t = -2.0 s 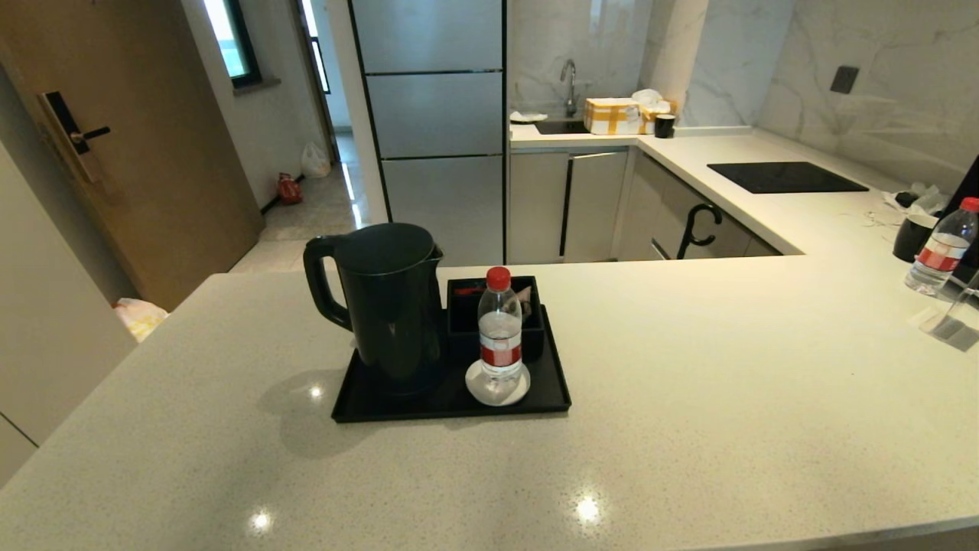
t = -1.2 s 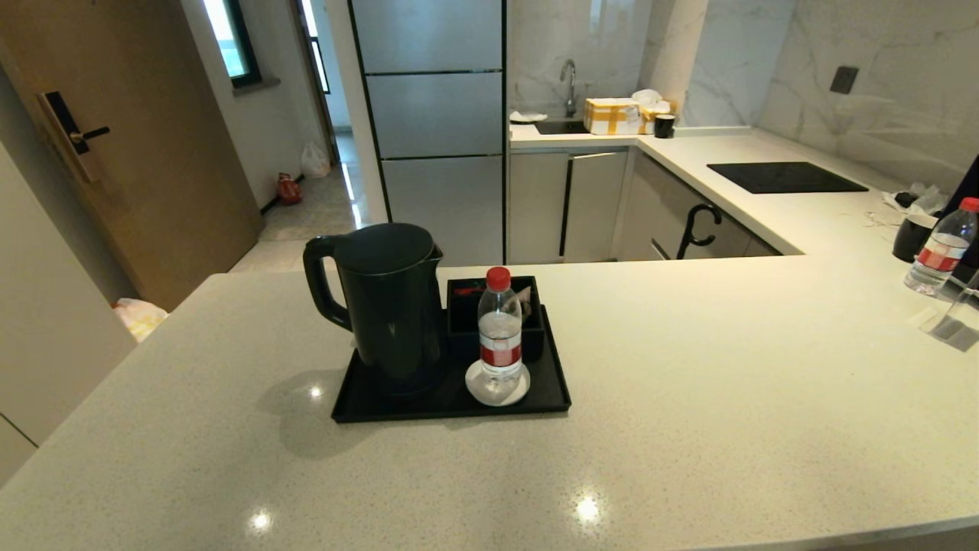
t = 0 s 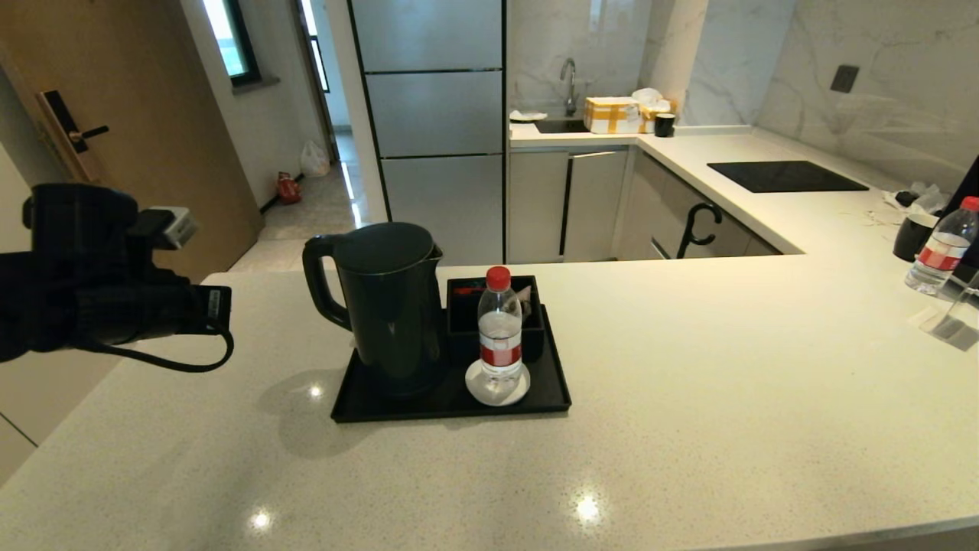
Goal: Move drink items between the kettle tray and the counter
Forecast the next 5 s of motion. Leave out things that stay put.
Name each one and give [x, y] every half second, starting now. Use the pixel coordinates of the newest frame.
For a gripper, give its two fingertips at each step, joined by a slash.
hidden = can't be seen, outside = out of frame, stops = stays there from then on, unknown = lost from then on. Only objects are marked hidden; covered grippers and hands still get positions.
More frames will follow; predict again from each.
dark electric kettle: [382, 308] [382, 308] [382, 308] [382, 308] [383, 306] [385, 302] [387, 297] [373, 289] [326, 273] [277, 285] [256, 307]
robot's left gripper: [221, 308]/[224, 309] [242, 307]/[280, 310] [257, 284]/[312, 290] [268, 269]/[328, 276] [280, 263]/[341, 270] [301, 266]/[336, 270] [315, 259]/[334, 262] [317, 239]/[332, 241] [255, 234]/[272, 233] [185, 260]/[203, 257] [168, 291]/[187, 288]

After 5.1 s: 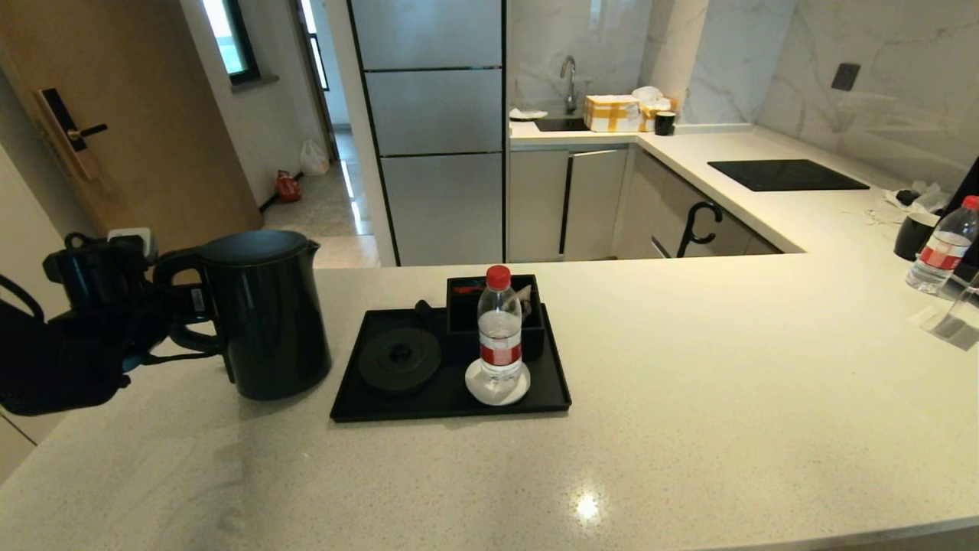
robot's left gripper: [168, 294]/[187, 292] [167, 312]/[186, 309] [170, 328]/[188, 326] [157, 331]/[211, 323] [150, 341]/[220, 332] [136, 349]/[216, 339] [131, 353]/[222, 348] [113, 378]/[180, 377] [32, 373]/[37, 373] outside outside

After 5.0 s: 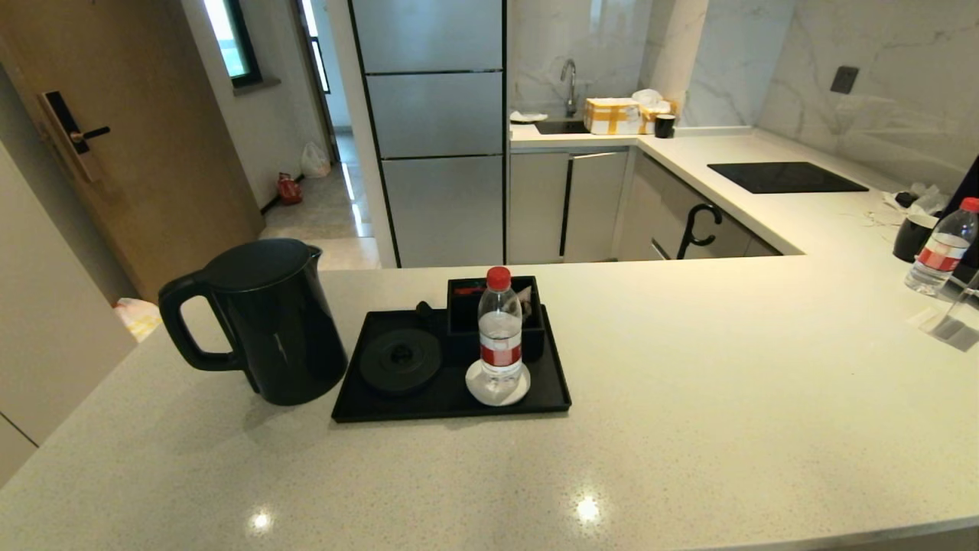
robot's right gripper: outside outside outside outside outside outside outside outside [781, 441]/[782, 442] [597, 381]/[599, 380] [558, 348]/[560, 347]

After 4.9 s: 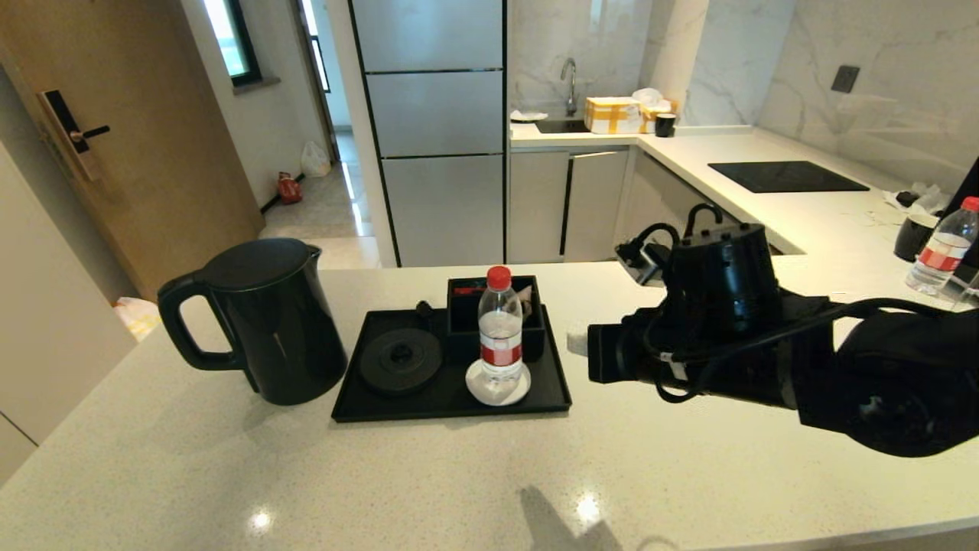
water bottle with red cap: [500, 334] [500, 334] [499, 331] [495, 325] [492, 328] [491, 329] [492, 328] [504, 320] [586, 277] [676, 274] [684, 295]
robot's right gripper: [568, 350]/[569, 349] [523, 349]/[551, 344] [497, 332]/[545, 326] [485, 324]/[541, 316] [466, 326]/[527, 315] [460, 323]/[521, 310] [464, 320]/[515, 310] [476, 312]/[508, 305] [570, 255]/[607, 253] [666, 251]/[703, 257] [672, 283]/[707, 289]

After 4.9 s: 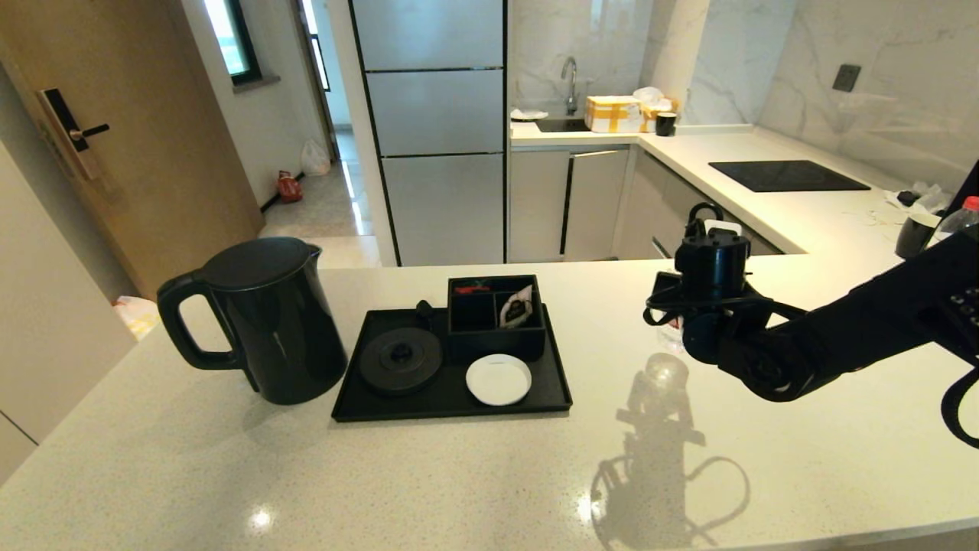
water bottle with red cap: [684, 291] [686, 305] [688, 314] stops
robot's right gripper: [672, 277]/[707, 283] [671, 293]/[706, 298] [669, 302]/[703, 308] [671, 303]/[705, 309] [664, 304]/[717, 313] [667, 306]/[733, 317] [676, 320]/[751, 329] [770, 319]/[784, 321] outside outside outside

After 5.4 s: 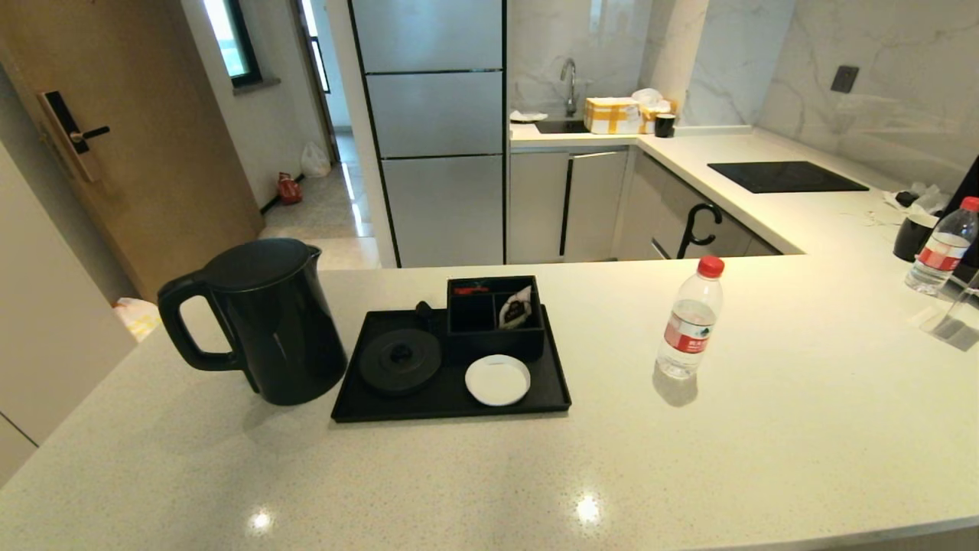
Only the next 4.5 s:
robot's right gripper: outside outside outside outside outside outside outside [798, 377]/[800, 377] [705, 335]/[726, 337] [689, 323]/[740, 329]

